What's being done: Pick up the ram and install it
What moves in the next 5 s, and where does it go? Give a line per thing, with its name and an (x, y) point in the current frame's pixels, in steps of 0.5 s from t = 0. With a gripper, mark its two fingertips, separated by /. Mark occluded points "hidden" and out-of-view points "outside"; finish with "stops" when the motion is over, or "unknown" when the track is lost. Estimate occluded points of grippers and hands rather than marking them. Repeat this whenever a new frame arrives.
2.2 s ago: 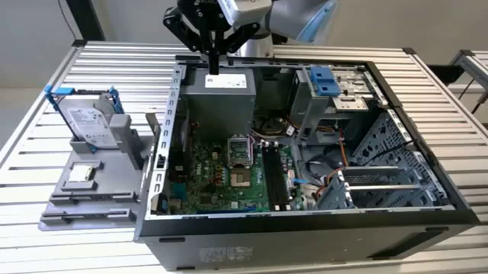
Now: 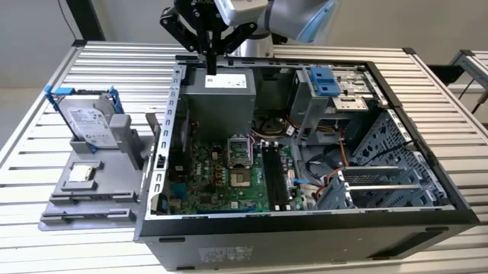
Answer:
gripper: (211, 72)/(211, 72) (207, 72)/(207, 72) (203, 72)/(203, 72) (197, 72)/(197, 72) (192, 72)/(192, 72) (187, 72)/(187, 72) (183, 72)/(183, 72) (180, 72)/(180, 72) (176, 72)/(176, 72) (172, 72)/(172, 72) (168, 72)/(168, 72)

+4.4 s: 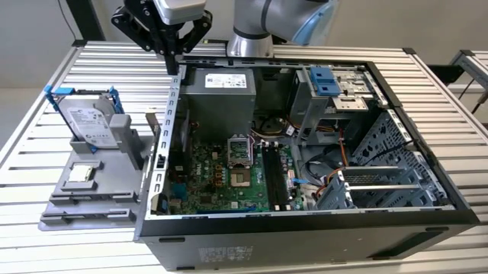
gripper: (173, 72)/(173, 72) (169, 72)/(169, 72) (165, 72)/(165, 72) (161, 72)/(161, 72) (158, 72)/(158, 72) (156, 72)/(156, 72) (153, 72)/(153, 72) (150, 72)/(150, 72) (145, 72)/(145, 72) (135, 72)/(135, 72) (123, 72)/(123, 72)

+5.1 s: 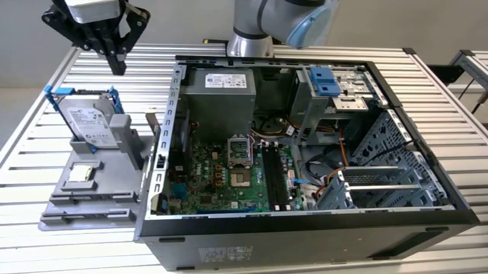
gripper: (121, 72)/(121, 72) (109, 72)/(109, 72) (96, 72)/(96, 72) (84, 72)/(84, 72) (75, 72)/(75, 72) (67, 72)/(67, 72) (66, 72)/(66, 72) (64, 75)/(64, 75) (59, 84)/(59, 84) (54, 90)/(54, 90) (53, 92)/(53, 92)

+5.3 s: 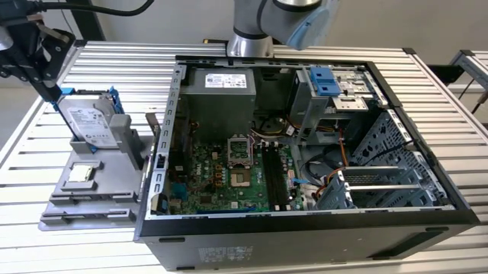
gripper: (50, 98)/(50, 98) (44, 108)/(44, 108) (38, 118)/(38, 118) (31, 128)/(31, 128) (25, 139)/(25, 139) (22, 143)/(22, 143) stops

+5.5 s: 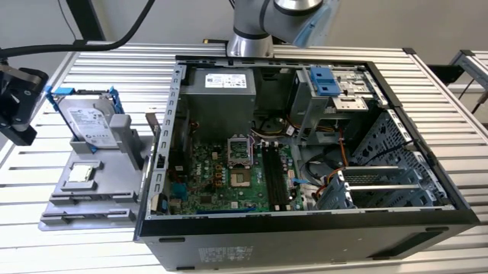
gripper: (21, 143)/(21, 143) (20, 143)/(20, 143) (20, 143)/(20, 143) (19, 144)/(19, 144) (18, 144)/(18, 144) (17, 145)/(17, 145) (16, 146)/(16, 146) (14, 148)/(14, 148) (13, 149)/(13, 149) (11, 151)/(11, 151) (10, 153)/(10, 153)

